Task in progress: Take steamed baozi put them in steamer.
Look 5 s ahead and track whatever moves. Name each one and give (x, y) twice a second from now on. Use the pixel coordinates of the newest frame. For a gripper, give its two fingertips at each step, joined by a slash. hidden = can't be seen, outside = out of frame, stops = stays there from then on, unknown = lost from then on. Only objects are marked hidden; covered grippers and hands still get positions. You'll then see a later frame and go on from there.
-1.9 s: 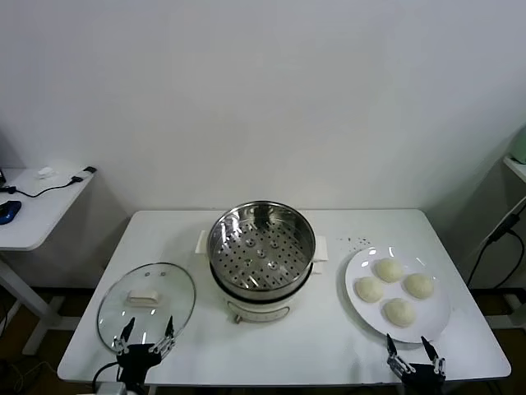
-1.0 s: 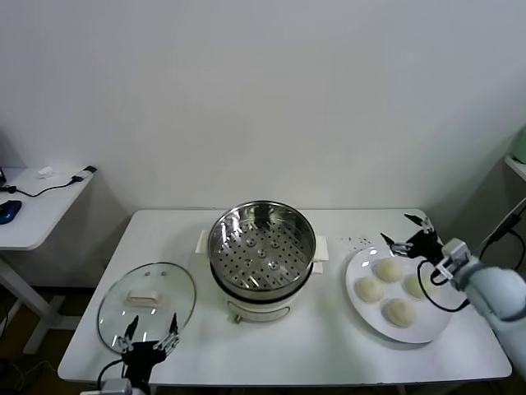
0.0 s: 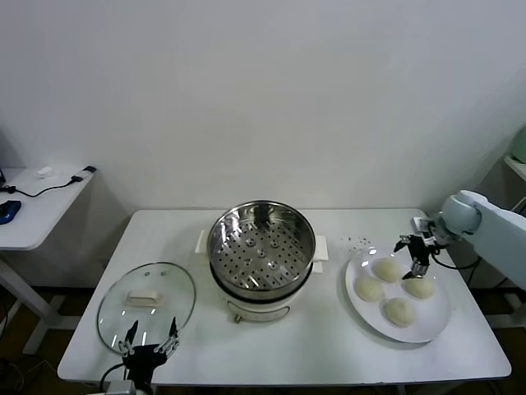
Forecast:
white steamed baozi: (388, 270) (388, 270) (388, 270) (387, 246) (316, 197) (275, 219) (270, 223) (265, 227) stops
robot's left gripper: (138, 322)/(174, 318) (140, 324)/(177, 321) (141, 327)/(177, 323) (145, 326)/(182, 323) (147, 325)/(184, 322) (147, 326)/(185, 323) (144, 324)/(182, 321) stops
robot's right gripper: (394, 254)/(402, 282) (389, 260)/(396, 286) (389, 262)/(395, 283) (375, 222)/(384, 244) (287, 200)/(309, 218) (261, 221)/(286, 228) (256, 228)/(280, 234) (250, 223)/(278, 231) (291, 195)/(318, 214) (371, 231)/(388, 260) (382, 270)/(391, 301)

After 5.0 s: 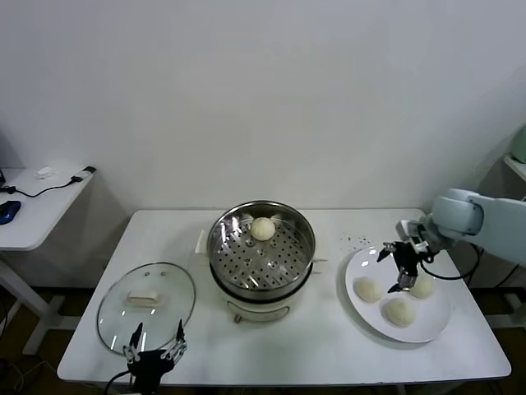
white steamed baozi: (369, 289) (369, 289) (369, 289) (369, 287) (363, 254) (307, 216) (253, 232) (235, 247) stops
robot's left gripper: (142, 324)/(181, 320) (143, 325)/(181, 322) (143, 326)/(181, 322) (146, 326)/(184, 322) (150, 324)/(188, 321) (152, 321)/(190, 319) (147, 322)/(186, 319) (149, 320)/(186, 317) (150, 319)/(188, 315) (151, 315)/(188, 312) (147, 314)/(185, 311)
robot's right gripper: (382, 270)/(391, 301) (377, 275)/(382, 304) (371, 279)/(375, 305) (374, 279)/(378, 300) (363, 227)/(367, 249) (290, 205)/(292, 229) (246, 228)/(247, 250) (235, 242)/(235, 264) (247, 221)/(249, 251) (334, 212)/(342, 242) (394, 265)/(404, 297)

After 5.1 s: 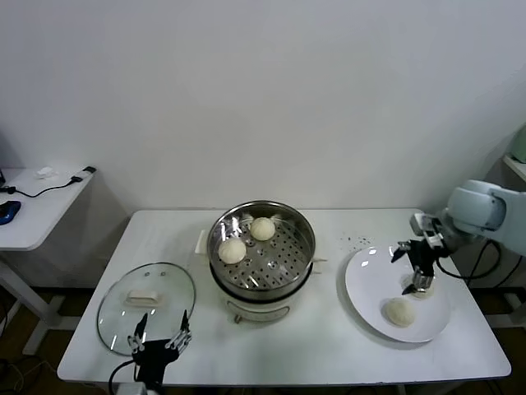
white steamed baozi: (399, 312) (399, 312) (399, 312) (378, 278) (357, 243) (336, 209) (275, 235) (260, 270) (258, 275) stops
robot's left gripper: (147, 314)/(186, 311) (148, 318)/(186, 314) (149, 318)/(186, 315) (149, 319)/(187, 315) (151, 317)/(189, 314) (145, 317)/(184, 314) (138, 317)/(178, 313) (138, 318)/(177, 314) (137, 319)/(176, 315) (136, 316)/(176, 312) (136, 314)/(176, 309)
robot's right gripper: (398, 273)/(408, 305) (404, 295)/(413, 327) (401, 299)/(409, 331) (400, 299)/(407, 326) (393, 263)/(402, 288) (320, 202)/(340, 225) (260, 237)/(289, 248) (248, 272)/(277, 276) (242, 279)/(275, 284) (268, 228)/(300, 240) (371, 207)/(391, 233)

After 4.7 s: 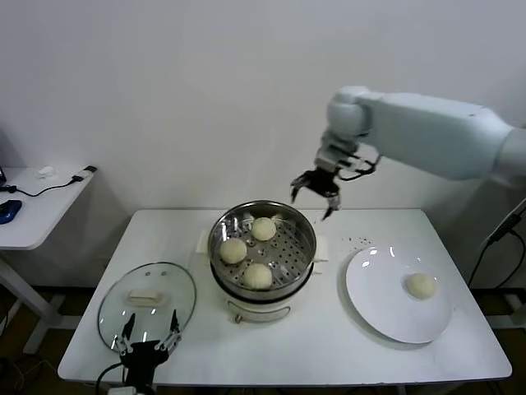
white steamed baozi: (419, 286) (419, 286) (419, 286) (419, 286) (419, 286) (403, 275) (362, 248) (321, 221) (300, 233) (288, 250) (287, 252)
robot's right gripper: (306, 203)/(335, 223) (397, 222)/(413, 250) (420, 257)/(432, 286) (419, 272)/(429, 300) (421, 274)/(429, 300) (422, 276)/(429, 297) (400, 238)/(407, 259) (325, 206)/(330, 228) (294, 232)/(298, 254) (292, 242)/(294, 264) (288, 232)/(291, 261)

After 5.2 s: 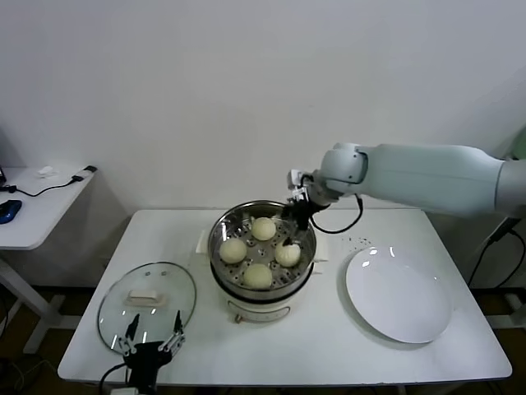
glass lid with white handle: (146, 309) (146, 309) (146, 309) (146, 309) (146, 309) (146, 309) (146, 309) (145, 307) (138, 302) (130, 296) (144, 282)
robot's left gripper: (139, 315)/(179, 311) (127, 304)/(169, 300) (125, 293)/(166, 292) (111, 285)/(154, 285) (102, 286)/(135, 295) (121, 295)/(137, 309) (128, 289)/(139, 304) (128, 281)/(136, 294) (134, 285)/(137, 289) (130, 283)/(131, 284) (98, 253)/(100, 255)
robot's right gripper: (283, 217)/(284, 246) (302, 139)/(285, 165) (372, 153)/(344, 170) (414, 256)/(383, 261) (418, 309)/(385, 308) (420, 320)/(387, 317) (422, 324)/(388, 320) (421, 327)/(387, 323) stops

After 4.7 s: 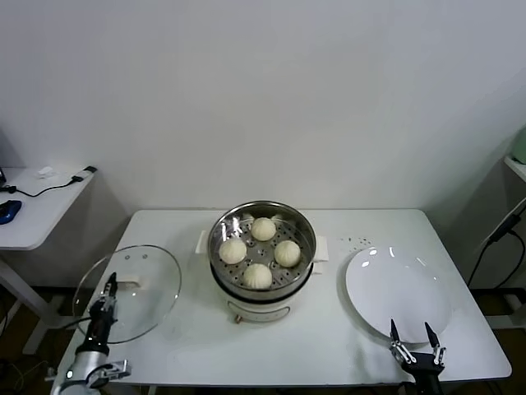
glass lid with white handle: (127, 294) (155, 274) (182, 253) (210, 237) (242, 237) (270, 239) (267, 242) (264, 246) stops
robot's left gripper: (117, 274)/(118, 276) (101, 236)/(103, 237) (150, 216)/(152, 218) (194, 212)/(195, 214) (236, 214)/(237, 216) (256, 212)/(256, 214) (257, 218)/(258, 220) (254, 220)/(255, 222) (254, 222)/(254, 224) (256, 219)/(258, 229) (255, 216)/(264, 239)
robot's right gripper: (423, 326)/(389, 323) (422, 329)/(388, 326) (416, 329)/(381, 327) (421, 331)/(385, 328) (426, 333)/(390, 330) (428, 336)/(392, 332) (429, 337)/(393, 333) (429, 337)/(393, 333) (431, 337)/(394, 333) (429, 336)/(393, 332) (428, 333)/(392, 330)

